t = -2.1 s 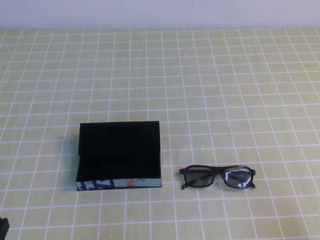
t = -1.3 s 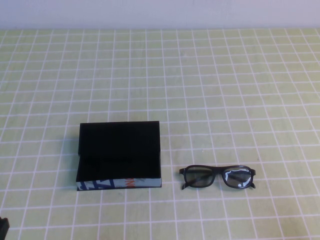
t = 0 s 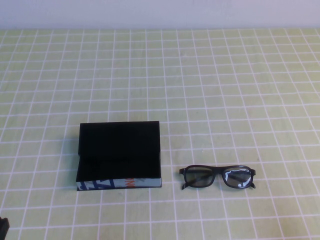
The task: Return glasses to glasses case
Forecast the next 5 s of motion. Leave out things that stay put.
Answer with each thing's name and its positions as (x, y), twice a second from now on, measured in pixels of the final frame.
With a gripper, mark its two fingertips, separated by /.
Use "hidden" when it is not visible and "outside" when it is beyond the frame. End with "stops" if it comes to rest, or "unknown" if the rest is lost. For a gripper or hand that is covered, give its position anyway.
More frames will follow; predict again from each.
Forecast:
robot's right gripper: outside outside outside (315, 189)/(315, 189) (235, 182)/(235, 182) (234, 183)/(233, 164) (220, 177)/(217, 157) (218, 182)/(215, 163) (219, 184)/(215, 166) (219, 181)/(218, 172) (221, 179)/(221, 176)

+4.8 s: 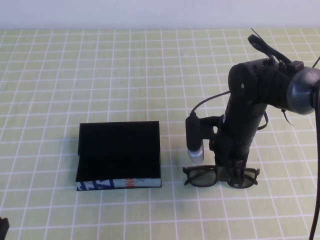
black glasses: (221, 176) (224, 178) (145, 150) (123, 163) (119, 169) (119, 172) (120, 174) stops
robot's left gripper: (4, 228)/(4, 228) (4, 228)/(4, 228) (4, 228)/(4, 228) (4, 228)/(4, 228) (4, 228)/(4, 228) (4, 228)/(4, 228) (4, 228)/(4, 228) (4, 228)/(4, 228) (4, 228)/(4, 228) outside (15, 208)/(15, 208)
robot's right gripper: (221, 179)/(220, 176) (223, 179)/(223, 177) (142, 149)/(143, 146) (114, 165)/(114, 162) (119, 170)/(119, 168) (118, 171)/(118, 169) (118, 175)/(118, 166) (118, 167)/(119, 148) (147, 113)/(147, 113) (167, 94)/(167, 94) (180, 110)/(180, 110)

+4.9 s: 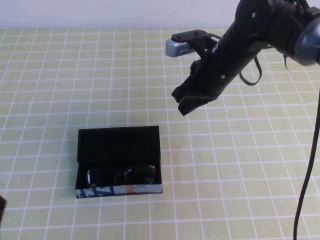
black glasses case: (119, 161) (119, 161) (119, 161) (119, 161) (119, 162) (118, 168) (117, 177) stops
robot's left gripper: outside (82, 220)/(82, 220) (109, 209)/(109, 209) (112, 205)/(112, 205) (112, 205)/(112, 205) (112, 205)/(112, 205) (112, 205)/(112, 205) (107, 194)/(107, 194) (25, 177)/(25, 177) outside outside
robot's right gripper: (182, 110)/(182, 110) (179, 113)/(180, 113) (176, 119)/(176, 119) (169, 119)/(169, 119) (159, 134)/(159, 134) (150, 140)/(150, 140) (148, 157)/(148, 157) (146, 181)/(146, 181) (168, 138)/(168, 138) (267, 181)/(267, 181) (315, 170)/(315, 170)

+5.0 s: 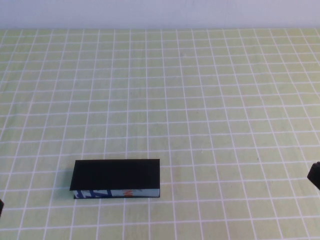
robot's left gripper: outside (5, 210)/(5, 210) (9, 213)/(9, 213) (10, 213)/(10, 213) (10, 213)/(10, 213) (10, 213)/(10, 213) (10, 213)/(10, 213) outside outside stops
robot's right gripper: (315, 170)/(315, 170) (317, 193)/(317, 193) outside outside outside outside stops

